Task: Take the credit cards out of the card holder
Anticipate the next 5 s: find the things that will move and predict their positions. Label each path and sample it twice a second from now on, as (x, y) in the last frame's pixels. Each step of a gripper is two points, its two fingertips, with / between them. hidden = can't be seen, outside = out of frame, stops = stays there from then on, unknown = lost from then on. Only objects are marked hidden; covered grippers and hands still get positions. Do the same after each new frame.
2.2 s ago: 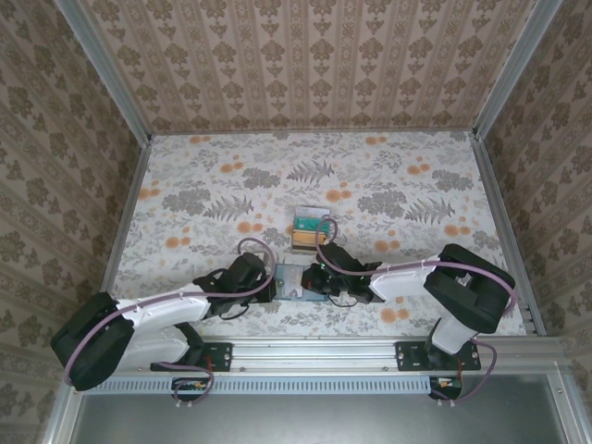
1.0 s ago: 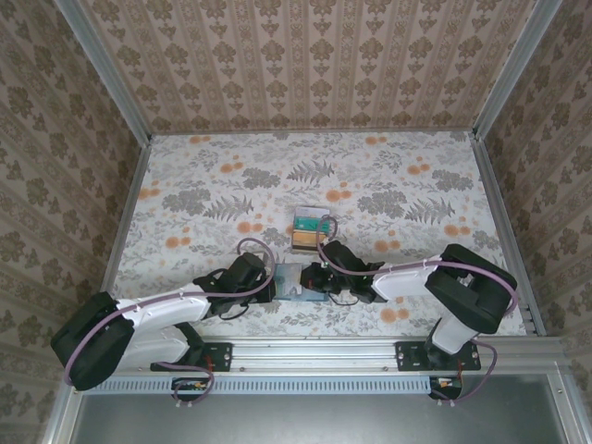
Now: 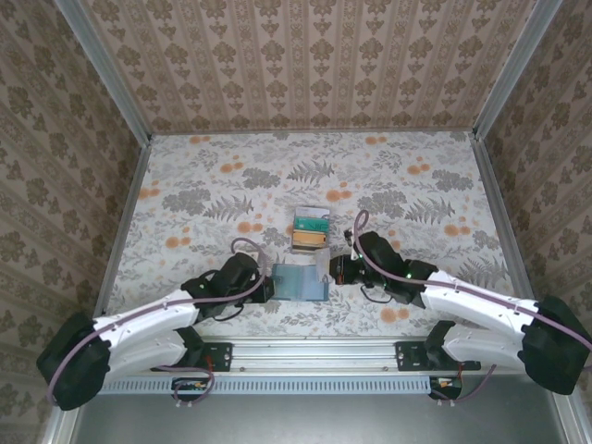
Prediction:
first white credit card: (322, 264) (308, 225) hidden hidden hidden (312, 214) stops
robot's left gripper: (267, 286)/(271, 286) (251, 280)/(279, 281) (247, 282)/(274, 283) (244, 284)/(271, 284) (243, 284)/(270, 284) (245, 283)/(270, 283) (262, 285)/(278, 286) (273, 289)/(286, 290) (274, 286)/(286, 287) (277, 287)/(288, 287) (278, 285)/(299, 287)
robot's right gripper: (330, 266)/(330, 266) (317, 235)/(318, 235) (313, 216)/(313, 216) (315, 212)/(315, 211) (317, 218)/(318, 208) (316, 208)/(322, 197) (327, 243)/(337, 237) (328, 279)/(337, 277) (328, 284)/(334, 282) stops

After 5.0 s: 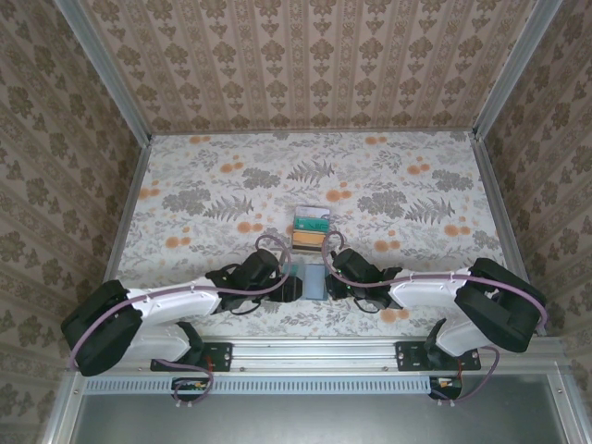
robot's left gripper: (278, 285)/(299, 287) (281, 283)/(308, 288) (295, 285)/(317, 290) (304, 282)/(315, 285) (274, 281)/(277, 281) (272, 285)/(275, 285) stops
robot's right gripper: (328, 283)/(332, 282) (327, 283)/(331, 282) (329, 282)/(334, 282) (333, 275)/(338, 274) (307, 273)/(312, 273) (293, 282)/(298, 282) (293, 283)/(298, 283) (294, 281)/(295, 281) (303, 282)/(303, 282) (297, 279)/(302, 280) (302, 278)/(302, 278)

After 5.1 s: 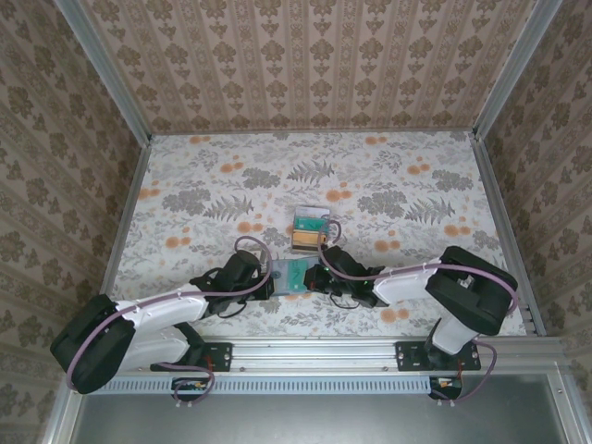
green credit card: (297, 276) (319, 271) (312, 238) (306, 222) (309, 224) stops
robot's left gripper: (271, 284)/(271, 284) (269, 286)/(269, 286) (256, 281)/(281, 282) (249, 280)/(277, 281) (245, 280)/(273, 281) (244, 282)/(271, 282) (245, 282)/(271, 282) (260, 283)/(277, 282) (265, 287)/(282, 286) (267, 285)/(283, 285) (271, 285)/(287, 285)
robot's right gripper: (306, 278)/(306, 278) (326, 273)/(327, 273) (323, 245)/(323, 244) (315, 225)/(315, 225) (316, 223)/(316, 223) (315, 225)/(317, 219) (317, 218)/(321, 210) (322, 243)/(328, 239) (320, 273)/(325, 272) (317, 276)/(320, 275) (317, 276)/(320, 275)

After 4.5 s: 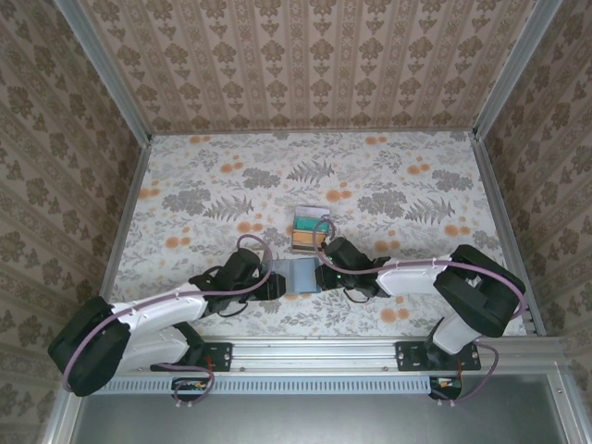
robot's left gripper: (267, 285)/(283, 285) (271, 285)/(287, 285) (270, 282)/(296, 283) (270, 283)/(296, 284) (270, 279)/(296, 281) (281, 280)/(306, 283) (301, 280)/(325, 285) (274, 273)/(284, 273) (270, 279)/(272, 279) stops
robot's right gripper: (317, 276)/(320, 275) (317, 276)/(320, 275) (316, 276)/(320, 275) (315, 276)/(320, 275) (322, 268)/(330, 267) (325, 272)/(333, 271) (328, 271)/(336, 270) (316, 267)/(322, 266) (290, 274)/(294, 274) stops

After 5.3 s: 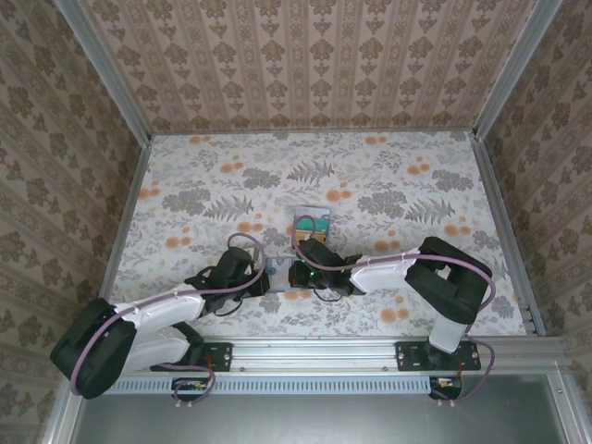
second white credit card: (285, 274) (299, 270) (309, 258) (308, 241) hidden hidden (310, 212) stops
robot's left gripper: (267, 281)/(267, 281) (265, 282)/(265, 282) (264, 282)/(265, 282) (252, 277)/(277, 275) (247, 277)/(272, 277) (241, 276)/(266, 276) (240, 277)/(265, 277) stops
robot's right gripper: (291, 275)/(292, 276) (305, 274)/(305, 274) (320, 265)/(320, 265) (317, 239)/(317, 238) (315, 224)/(315, 223) (314, 213)/(314, 213) (319, 213)/(319, 212) stops

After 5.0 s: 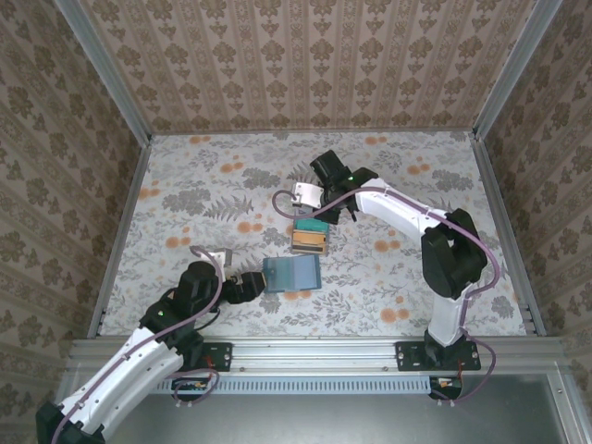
robot's left gripper: (236, 279)/(262, 277) (236, 279)/(261, 277) (236, 279)/(261, 277) (236, 279)/(261, 277) (237, 280)/(262, 277) (251, 284)/(266, 281) (263, 284)/(275, 282) stops
robot's right gripper: (318, 209)/(318, 209) (319, 208)/(319, 207) (318, 209)/(318, 209) (315, 210)/(318, 198) (318, 206)/(324, 197) (313, 250)/(320, 247) (315, 272)/(323, 271) stops

